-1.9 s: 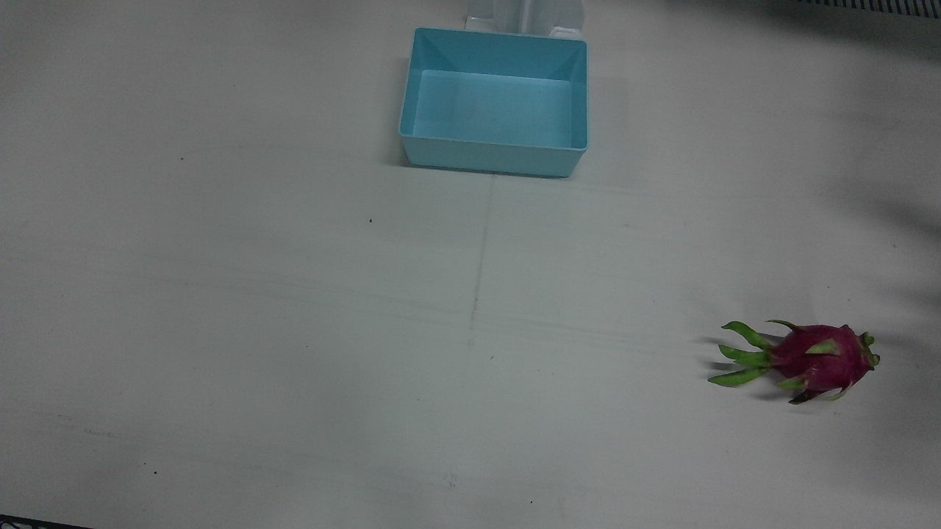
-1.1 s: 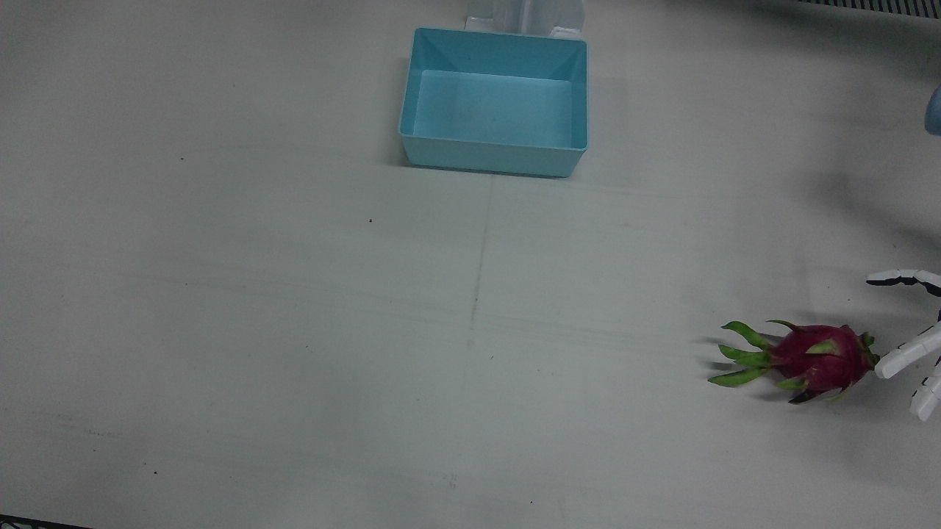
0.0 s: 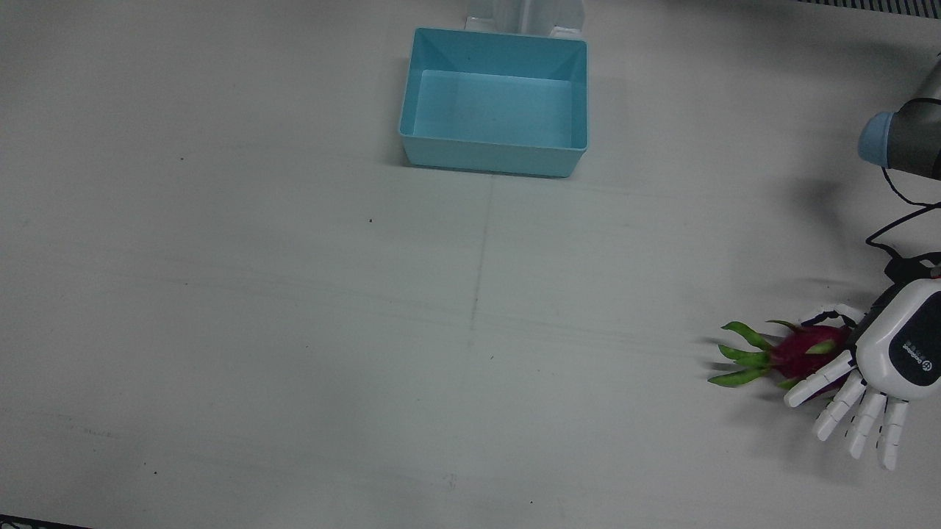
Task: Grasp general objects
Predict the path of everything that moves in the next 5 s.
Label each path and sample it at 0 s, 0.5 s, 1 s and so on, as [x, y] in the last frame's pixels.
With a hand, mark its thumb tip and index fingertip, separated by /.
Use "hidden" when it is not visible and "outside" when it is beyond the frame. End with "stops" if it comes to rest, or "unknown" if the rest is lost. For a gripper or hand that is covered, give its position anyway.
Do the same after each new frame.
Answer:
pink dragon fruit: [810, 359] [813, 362] [841, 360] [876, 357] [911, 353] hidden hidden hidden hidden hidden hidden
white robot hand: [804, 325]/[790, 401] [803, 326]/[786, 396] [802, 322]/[791, 378] [802, 316]/[797, 356] [801, 310]/[804, 334] outside outside outside outside outside outside

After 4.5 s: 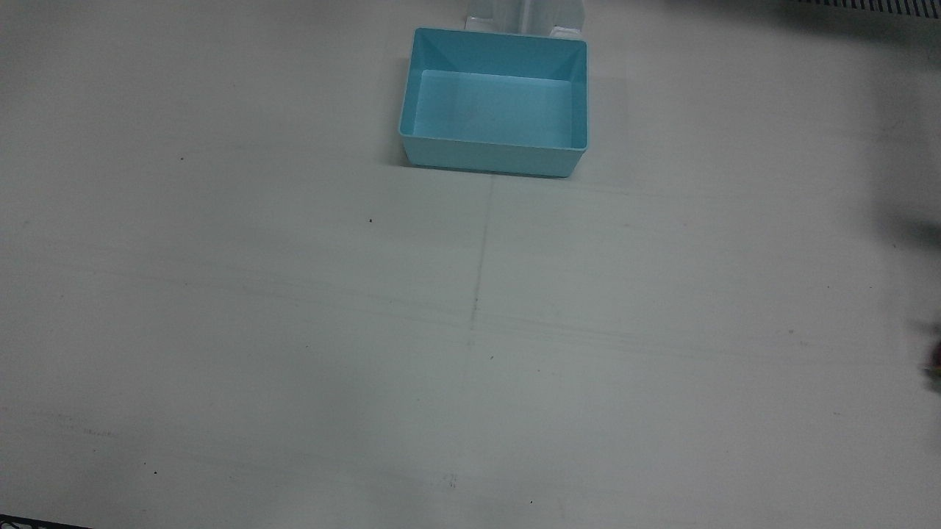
pink dragon fruit: hidden hidden hidden hidden hidden [939, 344] [937, 320] [932, 276] [927, 233] [864, 182] [750, 124]

